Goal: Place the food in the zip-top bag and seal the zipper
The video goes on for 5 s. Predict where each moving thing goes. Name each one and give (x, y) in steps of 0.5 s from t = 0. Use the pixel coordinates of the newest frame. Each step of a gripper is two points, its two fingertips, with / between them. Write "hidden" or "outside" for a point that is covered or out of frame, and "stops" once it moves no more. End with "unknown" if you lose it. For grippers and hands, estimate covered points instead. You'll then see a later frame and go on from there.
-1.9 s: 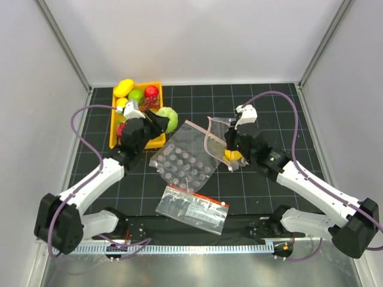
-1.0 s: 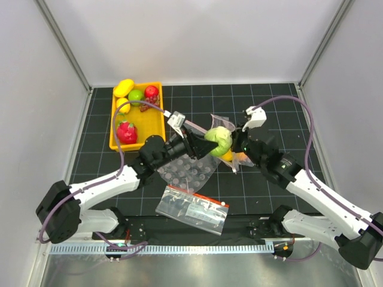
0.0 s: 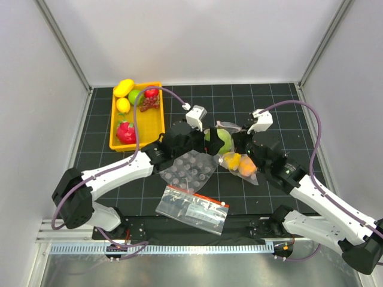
pale green cabbage: (219, 141) (229, 149) (234, 147) (237, 148) (249, 152) (237, 155) (224, 156) (225, 156) (227, 155) (238, 155) (242, 154)
clear bag with pink zipper: (236, 152) (234, 151) (238, 151) (237, 151) (236, 150) (228, 151) (222, 151) (223, 150) (225, 148) stops
polka-dot zip bag: (191, 158) (190, 158) (190, 158) (193, 159) (209, 165) (222, 168) (226, 169) stops
round yellow-orange fruit: (232, 161) (238, 164) (239, 163) (241, 164) (242, 159) (227, 164) (216, 168) (220, 167) (223, 166) (227, 161) (229, 159)
orange peach: (247, 167) (251, 163) (252, 164) (254, 167) (254, 168) (241, 173) (232, 176) (235, 174) (237, 172) (243, 165) (246, 162)
robot's left gripper: (205, 135)/(223, 142) (197, 130)/(216, 137) (200, 139)/(216, 145) (211, 145)/(211, 145) (209, 136)/(209, 136) (204, 137)/(204, 137) (203, 138)/(203, 138) (203, 137)/(203, 137) (204, 135)/(204, 135) (193, 131)/(208, 134) (155, 119)/(176, 116)
robot's right gripper: (234, 134)/(234, 134) (233, 134)/(233, 134) (242, 132)/(242, 132) (239, 132)/(239, 132) (243, 130)/(243, 130) (235, 132)/(235, 132) (227, 133)/(240, 133) (226, 135)/(235, 136) (238, 129)/(238, 129) (228, 131)/(228, 131) (233, 131)/(233, 131)

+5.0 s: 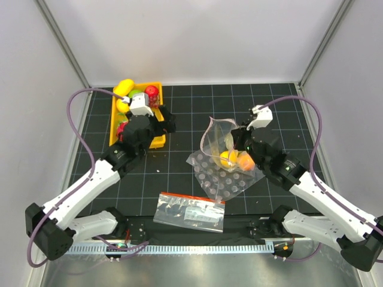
yellow mango: (123, 88) hidden hidden hidden hidden hidden hidden (142, 96) (191, 120) (200, 131) (209, 141)
robot's left gripper: (152, 119)/(174, 115) (125, 90)/(148, 84) (122, 91)/(142, 91) (110, 84)/(129, 84) (119, 90)/(136, 90) (127, 94)/(139, 94) (124, 93)/(136, 92) (141, 106)/(151, 101) (193, 131)/(202, 131) (204, 138)/(213, 146) (205, 150)/(215, 159)

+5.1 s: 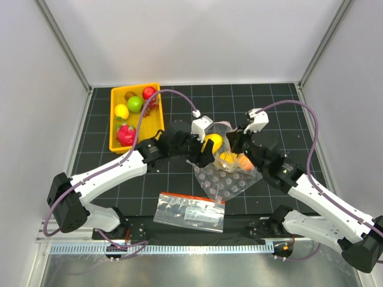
yellow mango: (212, 143) (214, 147) (224, 156) stops
green apple: (135, 104) (135, 104) (135, 104) (135, 104) (135, 104) hidden (135, 104) (135, 104) (134, 101) (144, 98) (191, 104)
robot's left gripper: (204, 150)/(214, 159) (204, 142)/(215, 151) (204, 138)/(220, 150) (183, 135)/(202, 148) (160, 128)/(182, 130) (145, 95)/(165, 93) (124, 101)/(143, 101) (127, 99)/(145, 101) (129, 106)/(141, 106) (127, 94)/(140, 92) (182, 106)/(194, 107)

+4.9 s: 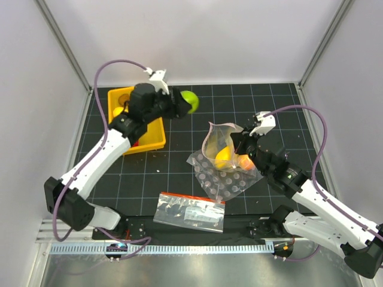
pale green cabbage: hidden hidden hidden hidden hidden hidden (225, 142) (194, 138) hidden hidden hidden
yellow mango: (224, 157) (224, 157) (227, 157) (230, 156) (233, 155) (222, 155) (240, 152) (204, 157) (242, 153) (241, 166) (241, 165)
green apple: (188, 102) (219, 127) (225, 137) (225, 147) (226, 157) (218, 153) (226, 151) (196, 144) (225, 145) (226, 154) (229, 152)
clear bag with pink zipper: (228, 148) (228, 148) (232, 149) (232, 149) (232, 149) (224, 144) (230, 139) (203, 138) (225, 139) (234, 155) (235, 153)
polka-dot zip bag: (227, 167) (227, 167) (227, 167) (228, 167) (229, 167) (228, 167) (228, 167) (206, 168) (179, 173) stops
round yellow-orange fruit: (230, 159) (230, 159) (232, 160) (232, 160) (232, 161) (219, 160) (226, 160) (195, 156) (238, 157) (240, 161) (241, 160)
orange peach: (247, 161) (247, 161) (249, 161) (250, 161) (251, 161) (235, 163) (243, 160) (201, 163) (244, 161) (254, 175) (255, 175)
robot's left gripper: (178, 105)/(190, 105) (211, 127)/(220, 134) (216, 136)/(225, 145) (210, 133)/(226, 145) (207, 126)/(224, 137) (211, 138)/(211, 138) (210, 131)/(210, 131) (196, 116)/(196, 116) (194, 117)/(201, 120) (162, 103)/(181, 104) (138, 108)/(154, 103)
robot's right gripper: (233, 134)/(233, 134) (233, 134)/(233, 134) (239, 134)/(239, 134) (240, 134)/(240, 134) (241, 134)/(241, 134) (239, 130)/(239, 130) (251, 115)/(251, 115) (229, 121)/(229, 121) (235, 120)/(235, 120) (236, 130)/(236, 130) (238, 129)/(238, 129)

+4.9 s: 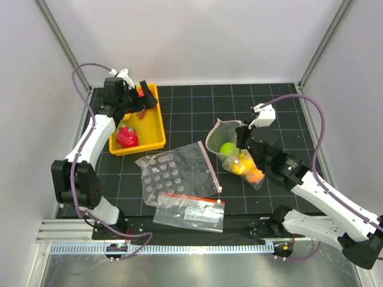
robot's left gripper: (140, 106)/(157, 101) (138, 108)/(152, 103) (140, 106)/(149, 103) (147, 98)/(156, 98) (151, 98)/(160, 97) (153, 94)/(160, 94) (156, 99)/(158, 99) (154, 95)/(154, 95) (152, 96)/(156, 96) (154, 97)/(154, 97) (143, 88)/(143, 88)

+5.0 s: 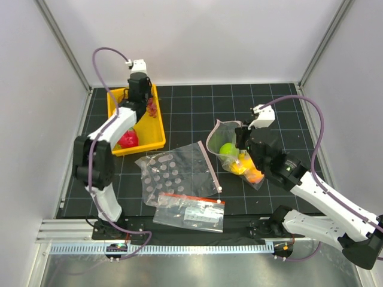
bunch of red grapes: (150, 106) hidden (195, 121) (218, 140) (223, 140) (230, 139) (234, 141) (237, 137) (238, 138) (238, 141) (238, 143)
round yellow-orange fruit: (241, 160) (239, 161) (239, 162) (233, 166) (230, 167) (229, 167) (228, 168) (229, 166) (231, 166) (233, 166) (234, 167)
orange peach: (254, 175) (254, 175) (254, 174) (251, 173) (248, 174) (248, 174) (247, 175) (247, 177) (248, 178) (250, 178) (252, 178)
robot's left gripper: (143, 88)/(143, 88) (158, 83)/(158, 83) (208, 106)/(208, 106) (233, 124)/(233, 124) (237, 120)/(237, 120) (234, 118)/(234, 118) (240, 120)/(240, 120) (239, 118)/(239, 118) (235, 122)/(250, 132) (217, 112)/(236, 122) (217, 127)/(235, 137)
robot's right gripper: (237, 129)/(237, 129) (235, 130)/(235, 130) (235, 130)/(235, 130) (240, 131)/(240, 131) (240, 131)/(240, 131) (238, 131)/(238, 131) (241, 132)/(241, 132) (248, 131)/(248, 131) (253, 132)/(253, 132) (251, 132)/(251, 132) (249, 132)/(249, 132)

